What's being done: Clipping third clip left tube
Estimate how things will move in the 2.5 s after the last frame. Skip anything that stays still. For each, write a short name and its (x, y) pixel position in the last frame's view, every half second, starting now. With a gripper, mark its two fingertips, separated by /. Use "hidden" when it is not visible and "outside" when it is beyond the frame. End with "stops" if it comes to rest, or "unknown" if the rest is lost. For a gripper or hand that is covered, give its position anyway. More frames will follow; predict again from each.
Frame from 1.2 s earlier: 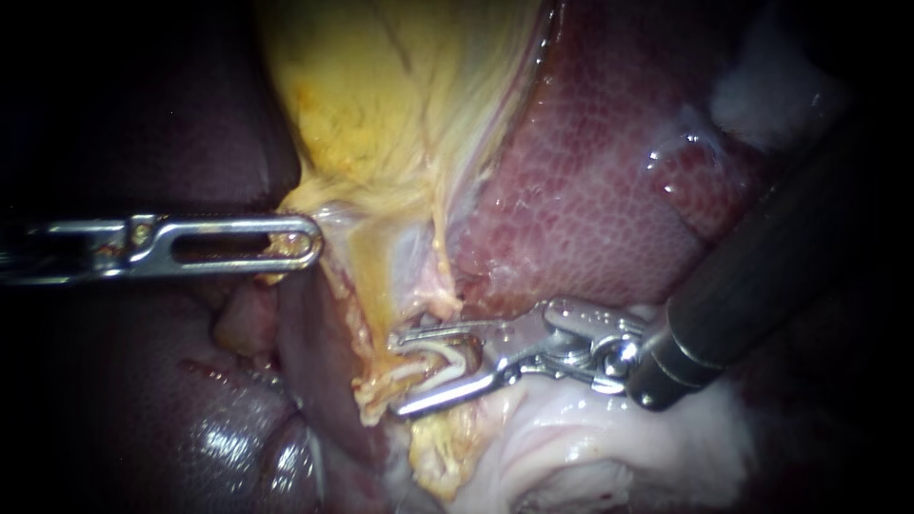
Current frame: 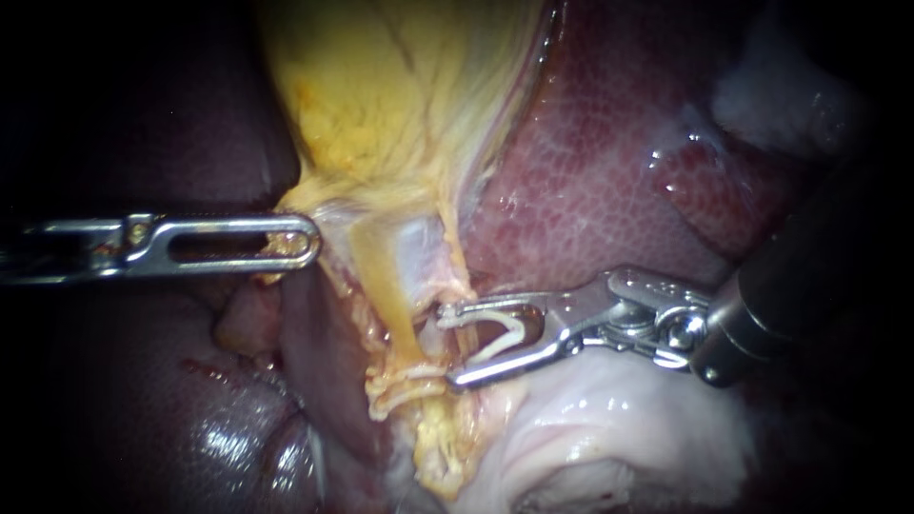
white surgical clip: (487, 338) (457, 351) (426, 374) (413, 363) (393, 343) (388, 337)
right gripper: (440, 316)/(450, 381) (411, 325)/(421, 394) (383, 343)/(388, 415) (360, 336)/(375, 404) (342, 325)/(352, 371) (340, 333)/(344, 350)

